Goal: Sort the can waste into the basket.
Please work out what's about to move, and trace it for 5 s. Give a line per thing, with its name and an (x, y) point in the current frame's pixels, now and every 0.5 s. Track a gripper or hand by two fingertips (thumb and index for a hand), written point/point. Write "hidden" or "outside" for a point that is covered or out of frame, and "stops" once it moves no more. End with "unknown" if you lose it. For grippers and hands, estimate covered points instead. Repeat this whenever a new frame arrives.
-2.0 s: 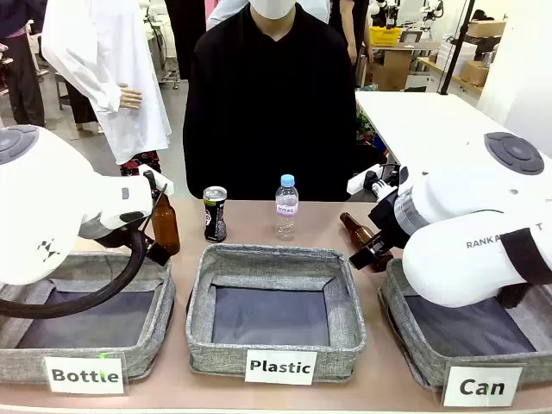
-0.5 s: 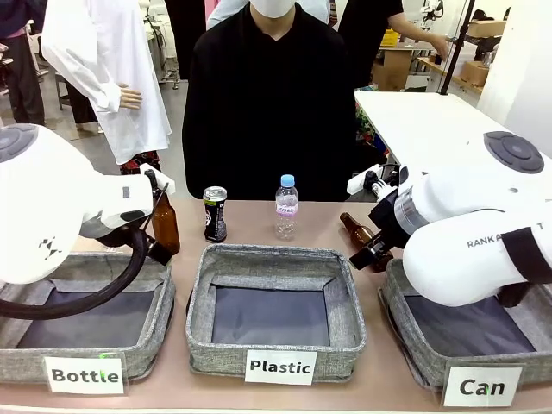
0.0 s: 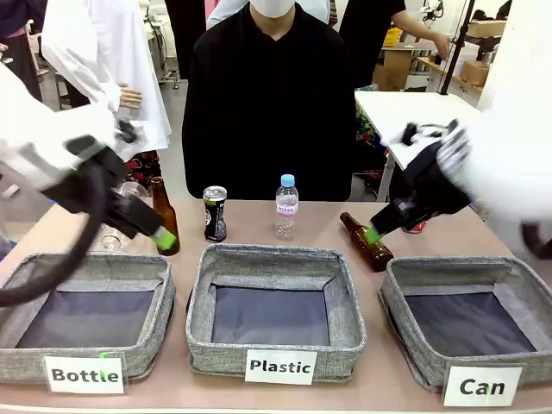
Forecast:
brown glass bottle: (368, 244) (368, 244) (368, 244) (368, 244) (368, 244) (368, 244) (368, 244) (362, 218) (285, 141) (219, 110) (126, 202)
hand on the left: outside outside outside outside outside outside outside (240, 197)/(231, 201) (252, 135)/(259, 153) (212, 104)/(226, 132) (135, 191)/(129, 219)
hand on the right: outside outside outside outside outside outside (351, 233)/(369, 235) (348, 210)/(371, 218) (290, 132)/(295, 148) (262, 131)/(255, 140) (265, 145)/(260, 155)
robot's left gripper: (166, 243)/(136, 234) outside/(12, 212) outside outside outside (41, 186)/(22, 204) (91, 188)/(62, 199) (126, 170)/(98, 173) (170, 154)/(148, 156) (109, 123)/(94, 133) outside
robot's right gripper: (405, 227)/(371, 234) (498, 217)/(498, 188) outside outside outside stops

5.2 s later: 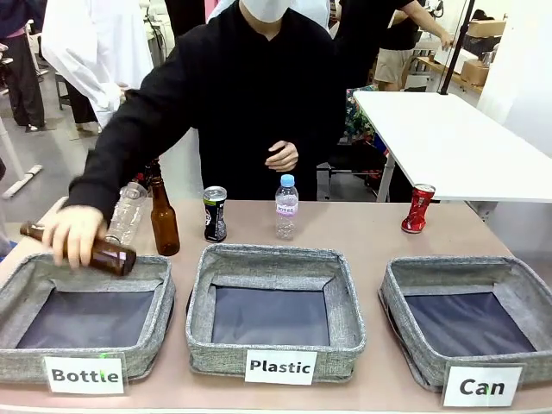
brown glass bottle: (85, 250) (97, 297) (95, 307) (93, 310) (90, 318) (86, 326) stops
large clear plastic bottle: (123, 216) (123, 216) (123, 216) (123, 216) (123, 216) (123, 216) (123, 216) (129, 207) (158, 157) (187, 108) (261, 224)
hand on the left: (103, 236)/(85, 264) (116, 257)/(106, 283) (129, 162)/(120, 167) outside outside outside outside (151, 170)/(137, 177) (164, 129)/(165, 150) (177, 88)/(193, 123) (254, 211)/(258, 238)
hand on the right: (269, 149)/(266, 161) (267, 153)/(264, 165) (259, 156)/(256, 165) (245, 158)/(243, 165) (238, 163)/(240, 169) (245, 164)/(246, 170) (257, 163)/(258, 169) (266, 164)/(267, 170) (268, 164)/(268, 170) (269, 165)/(269, 171) (278, 165)/(279, 172)
robot's left gripper: outside outside outside (86, 160)/(60, 162) (141, 199)/(113, 197) (147, 207)/(120, 203) (175, 206)/(157, 192) (188, 196)/(178, 171) (141, 172)/(144, 147) outside outside

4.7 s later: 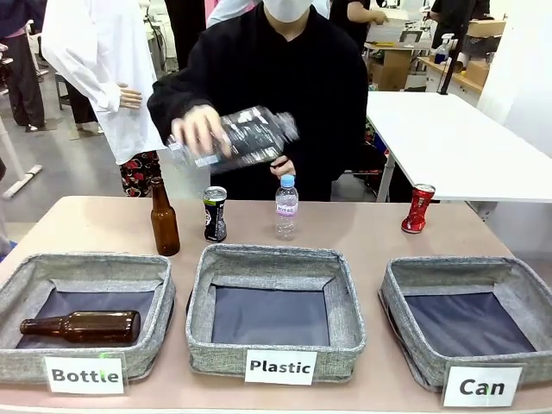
large clear plastic bottle: (234, 140) (279, 279) (274, 299) stops
small water bottle with blue cap: (286, 209) (286, 209) (286, 209) (286, 209) (286, 209) (286, 209) (286, 209) (286, 209) (286, 209) (286, 209) (297, 206)
hand on the left: (220, 130)/(228, 155) (276, 266)/(278, 293) (279, 261)/(281, 287) (254, 224)/(250, 239) (233, 195)/(224, 201) outside outside outside outside outside outside
hand on the right: (271, 165)/(271, 171) (282, 166)/(285, 173) (283, 166)/(285, 173) (276, 168)/(277, 174) (266, 168)/(267, 174) (251, 164)/(254, 171) (256, 163)/(259, 170) (260, 163)/(264, 170) (272, 171)/(276, 183) (295, 191)/(298, 216) (308, 192)/(308, 213)
robot's left gripper: outside outside outside/(3, 131) (124, 181)/(121, 164) (122, 175)/(118, 158) (116, 151)/(124, 135) (108, 131)/(120, 109) (109, 129)/(120, 107) (135, 141)/(145, 117) (152, 164)/(168, 141) (173, 187)/(193, 170)

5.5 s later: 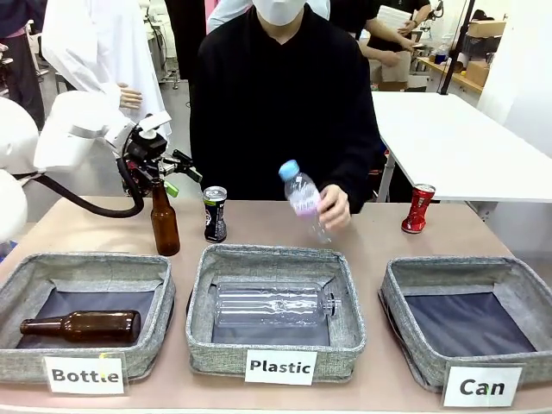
large clear plastic bottle: (275, 304) (275, 304) (275, 301) (274, 299) (274, 296) stops
small water bottle with blue cap: (308, 203) (296, 288) (295, 313) (295, 333) stops
hand on the right: (322, 193)/(317, 210) (304, 271)/(300, 298) (302, 217)/(303, 231) (301, 173)/(304, 178) outside outside outside outside outside outside outside
robot's left gripper: (181, 198)/(203, 184) (183, 199)/(206, 185) (148, 161)/(167, 144) (109, 136)/(129, 120) (171, 172)/(190, 158) (183, 197)/(204, 184) (195, 205)/(216, 192) (202, 214)/(223, 201) (207, 217)/(228, 204) (219, 218)/(226, 213) (225, 215)/(225, 214)

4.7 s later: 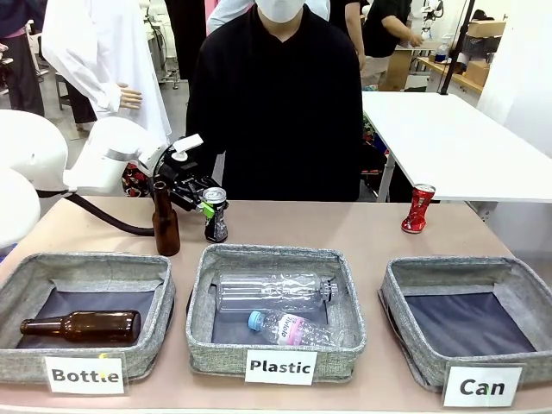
dented black can: (216, 215) (207, 198) (147, 141) (35, 128) (3, 139) hidden hidden hidden hidden hidden hidden
brown glass bottle: (166, 223) (164, 221) (164, 221) (164, 221) (164, 221) (147, 225) (120, 231) (102, 260) (99, 292) stops
hand on the left: outside (191, 199)/(181, 204) (190, 196)/(182, 201) (185, 198)/(171, 199) (179, 214)/(154, 223) (162, 223)/(144, 237) (138, 221)/(128, 239) (122, 248)/(119, 270) (137, 247)/(128, 259) (190, 208)/(181, 212) outside
robot's left gripper: (219, 217)/(227, 213) (216, 210)/(225, 204) (159, 143)/(168, 135) (34, 123)/(45, 117) outside (10, 137)/(22, 130) outside outside outside outside (16, 160)/(27, 150)

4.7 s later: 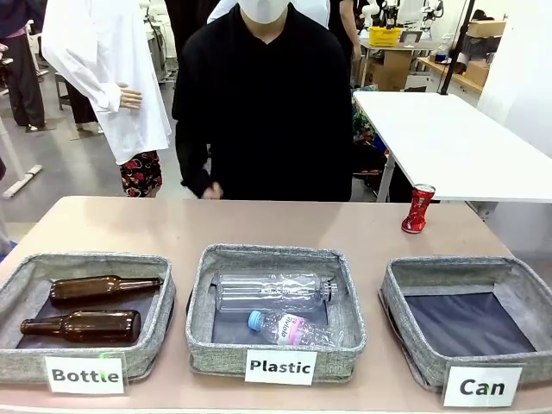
dented black can: hidden hidden (294, 176) (311, 183) (359, 192) (490, 260) (470, 246) (463, 225) (427, 203) (442, 225) (450, 250)
robot's left gripper: outside (106, 151)/(113, 143) (288, 172)/(288, 164) (326, 183)/(326, 175) (358, 188)/(357, 179) (513, 263)/(512, 252) (491, 251)/(490, 236) (476, 236)/(475, 214) (438, 208)/(441, 187) (449, 272)/(460, 243) (448, 262)/(462, 221)

